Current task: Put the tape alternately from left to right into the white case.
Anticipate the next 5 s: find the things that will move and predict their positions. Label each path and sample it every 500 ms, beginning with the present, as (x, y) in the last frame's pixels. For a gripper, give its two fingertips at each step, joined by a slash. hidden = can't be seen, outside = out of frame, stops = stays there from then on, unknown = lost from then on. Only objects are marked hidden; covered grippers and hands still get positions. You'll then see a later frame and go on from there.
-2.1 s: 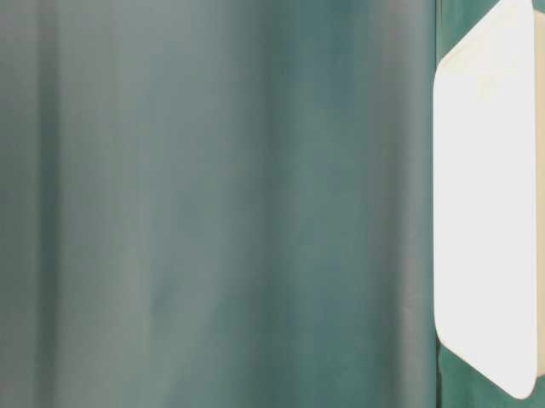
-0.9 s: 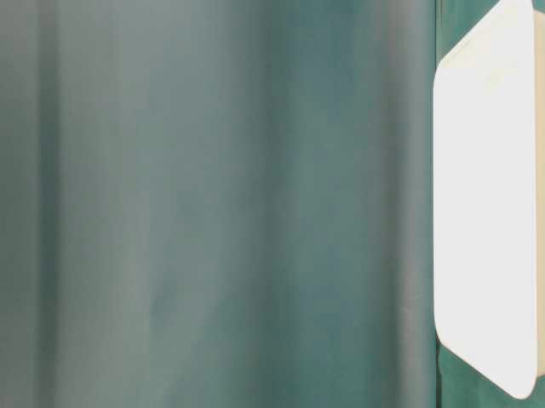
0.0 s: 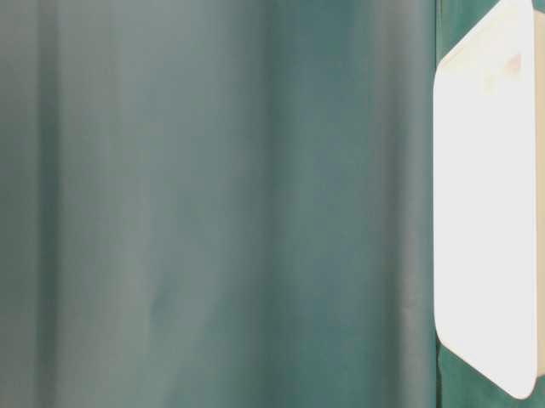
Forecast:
left gripper: outside outside (361, 6)/(379, 0) (392, 33)/(414, 3) (393, 34)/(416, 5) (417, 1)/(442, 0) outside outside outside outside outside

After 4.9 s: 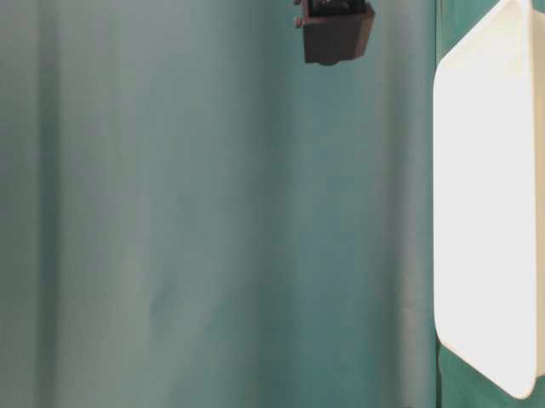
black tape roll: hidden hidden hidden (501, 43) (470, 56) (459, 79) (462, 102) (457, 107) (488, 109) stops
left gripper: outside outside outside (494, 41)/(526, 0) (464, 58)/(474, 35) (453, 78)/(451, 66) (456, 100)/(451, 90) (453, 104)/(450, 96) (456, 109)/(443, 99) (435, 110)/(426, 102) (401, 109)/(419, 100)

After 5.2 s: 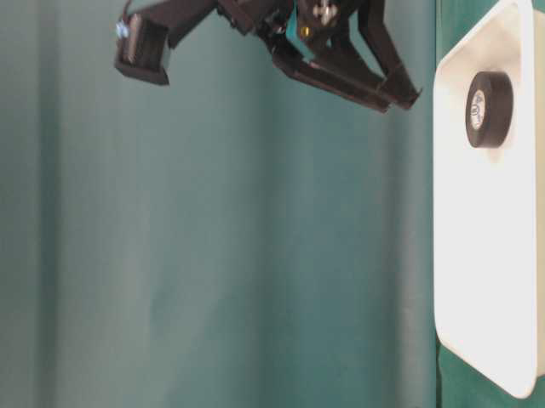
left gripper: (387, 108)/(416, 99) (434, 78)/(470, 54) (471, 54)/(514, 19) (473, 54)/(517, 19) (474, 53)/(518, 18) (479, 52)/(522, 17) (485, 51)/(529, 16) (491, 51)/(535, 16) (496, 50)/(541, 14) stops

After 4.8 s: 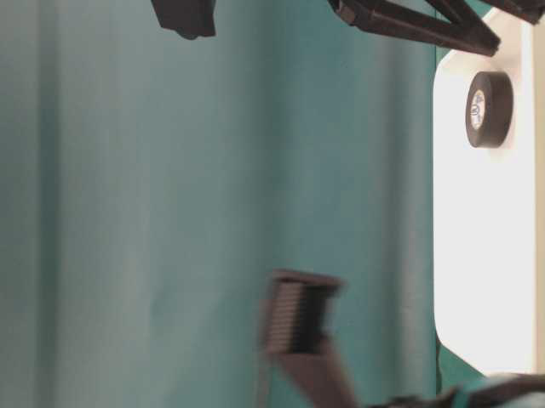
blue tape roll: hidden hidden (459, 269) (451, 242) (446, 219) (452, 211) (479, 203) (485, 201) stops
right gripper: outside (543, 395)/(543, 406) (477, 297)/(478, 310) (443, 233)/(446, 243) (438, 214)/(443, 220) (443, 206)/(450, 211) (443, 201)/(453, 202) (444, 219)/(459, 221) (432, 241)/(469, 241) (459, 250)/(510, 267) (514, 293)/(543, 322)

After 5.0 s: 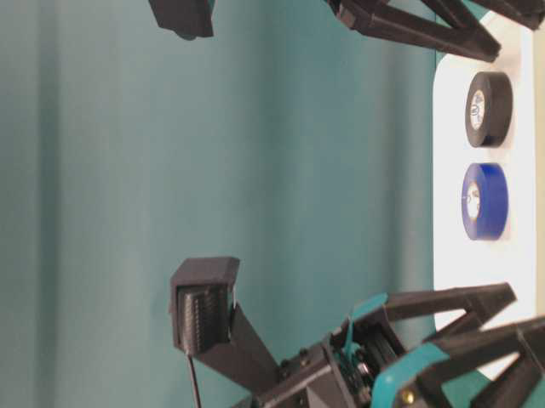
left gripper: (497, 55)/(540, 21) (513, 44)/(542, 14) (529, 33)/(543, 7) (543, 22)/(543, 0) (543, 58)/(543, 36) (543, 93)/(543, 72) (543, 118)/(543, 100) (543, 123)/(543, 110) (543, 123)/(543, 110) (542, 131)/(543, 118) (535, 149)/(543, 138)
right gripper: (513, 292)/(543, 321) (524, 301)/(543, 333) (534, 309)/(543, 344) (543, 318)/(543, 355) stops

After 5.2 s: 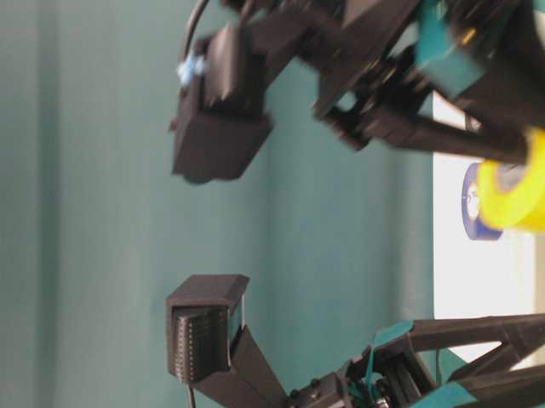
yellow tape roll: (525, 173) (464, 186) (462, 191) (470, 193) (479, 193) (511, 190) stops
left gripper: (532, 156)/(543, 146) (465, 184)/(503, 177) (462, 190)/(498, 186) (469, 191)/(504, 189) (471, 192)/(508, 190) (469, 194)/(517, 190) (465, 180)/(515, 169) (460, 167)/(513, 148) (461, 151)/(514, 125) (486, 126)/(526, 95) (510, 102)/(538, 65)
right gripper: (543, 319)/(543, 355) (543, 321)/(543, 360) (543, 323)/(543, 361) (543, 326)/(543, 365) (543, 326)/(543, 365) (543, 326)/(543, 365) (543, 327)/(543, 367) (543, 328)/(543, 368) (543, 327)/(543, 368) (543, 322)/(543, 360) (543, 316)/(543, 353)

